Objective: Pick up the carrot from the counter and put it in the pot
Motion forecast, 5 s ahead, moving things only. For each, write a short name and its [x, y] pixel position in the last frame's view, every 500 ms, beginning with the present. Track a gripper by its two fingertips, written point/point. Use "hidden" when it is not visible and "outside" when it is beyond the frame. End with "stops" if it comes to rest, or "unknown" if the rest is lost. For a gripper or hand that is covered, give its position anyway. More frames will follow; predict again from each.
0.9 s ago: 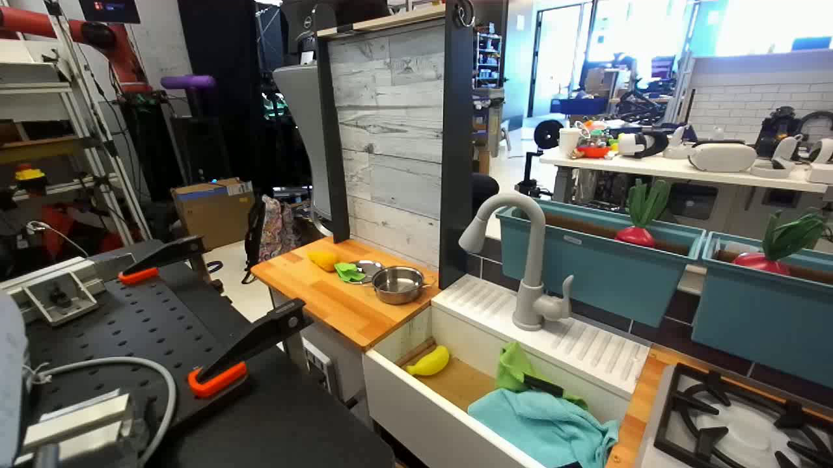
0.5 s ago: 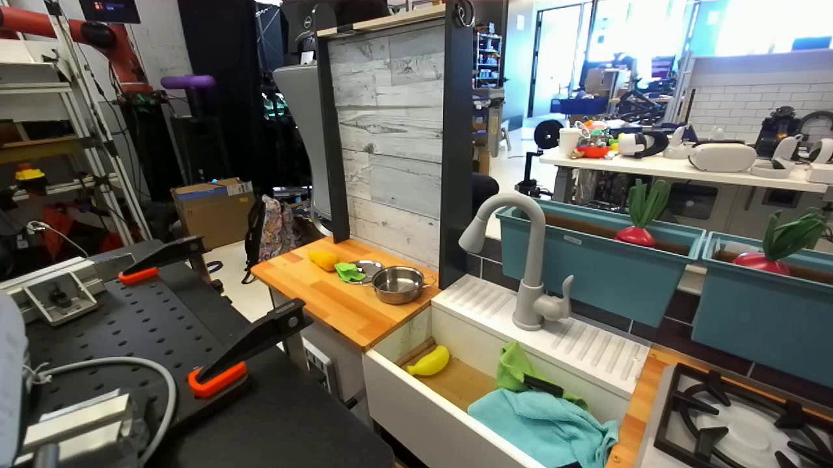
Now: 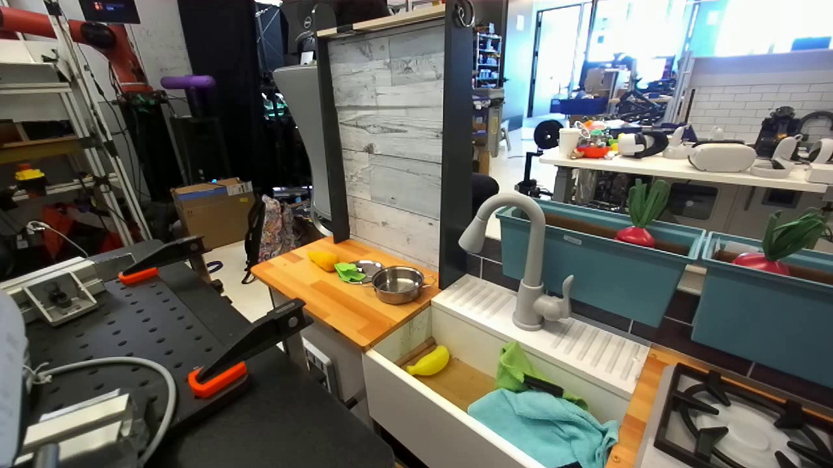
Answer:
gripper: outside outside [341, 79]/[281, 91] [327, 173]/[270, 171] [361, 208]/[305, 215] [361, 212]/[306, 219] [366, 217]/[314, 228] [348, 238]/[303, 252] [347, 250]/[305, 264] [342, 252]/[308, 265] [330, 263]/[318, 268]

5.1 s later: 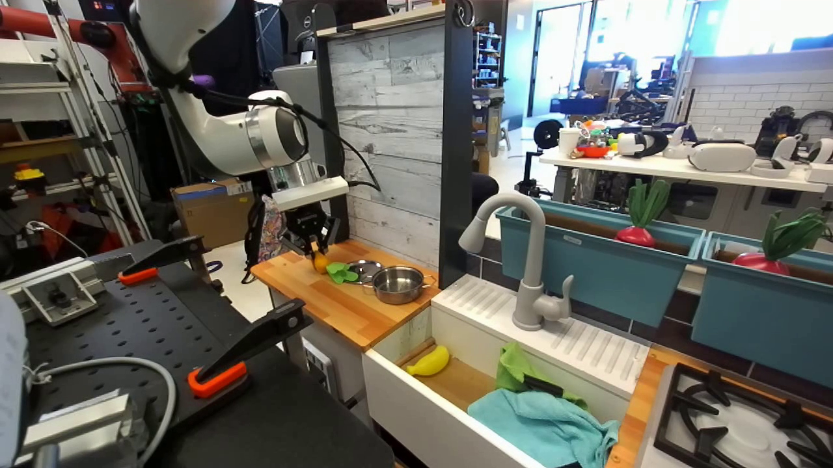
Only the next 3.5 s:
orange toy carrot with green leaves: [332, 268] [329, 256] [368, 238] [398, 255] [404, 278] [405, 278] [401, 267] [398, 267]
gripper: [324, 264]/[317, 267] [318, 251]/[313, 253] [358, 230]/[353, 233] [393, 245]/[387, 247] [397, 271]/[391, 272] [403, 272]/[398, 273] [402, 277]/[397, 278] [412, 276]/[386, 280]

